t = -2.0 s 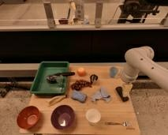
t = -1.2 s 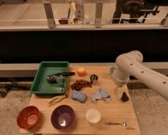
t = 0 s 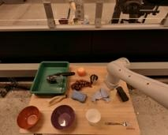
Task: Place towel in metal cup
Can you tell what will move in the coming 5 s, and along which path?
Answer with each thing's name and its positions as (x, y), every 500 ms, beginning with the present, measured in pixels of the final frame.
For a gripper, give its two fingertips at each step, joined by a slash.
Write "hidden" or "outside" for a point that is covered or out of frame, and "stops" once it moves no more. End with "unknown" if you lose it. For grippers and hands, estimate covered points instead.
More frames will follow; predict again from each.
robot's right gripper: (111, 98)/(102, 83) (109, 99)/(100, 85) (108, 100)/(100, 86) (107, 100)/(99, 87) (106, 100)/(98, 87) (105, 101)/(97, 87) (103, 99)/(98, 90) (101, 96)/(100, 93) (101, 90)/(101, 89) (104, 92)/(100, 85) (103, 91)/(100, 86)

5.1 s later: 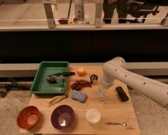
light blue towel: (101, 94) (96, 96) (96, 96) (96, 96) (96, 96) (96, 96) (96, 96) (96, 96) (96, 96) (96, 97) (96, 95)
robot's right gripper: (102, 90)/(100, 86) (103, 91)/(100, 87) (105, 97)/(97, 84) (105, 99)/(97, 85) (104, 100)/(96, 86) (103, 101)/(95, 87) (103, 102)/(95, 88) (103, 103)/(94, 89) (102, 103)/(94, 89) (101, 102)/(94, 91) (98, 100)/(95, 94)

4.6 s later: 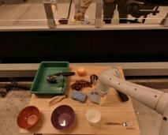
light blue towel: (96, 97) (96, 94) (95, 92) (95, 88) (95, 84) (94, 81) (94, 79) (94, 78) (94, 77) stops
robot's right gripper: (100, 102)/(94, 91) (98, 99)/(96, 95) (98, 92)/(98, 91) (98, 87)/(97, 86) (98, 84)/(97, 82) (98, 80)/(98, 79) (97, 78)/(97, 77) (97, 75)/(96, 74) (96, 75)/(95, 74) stops

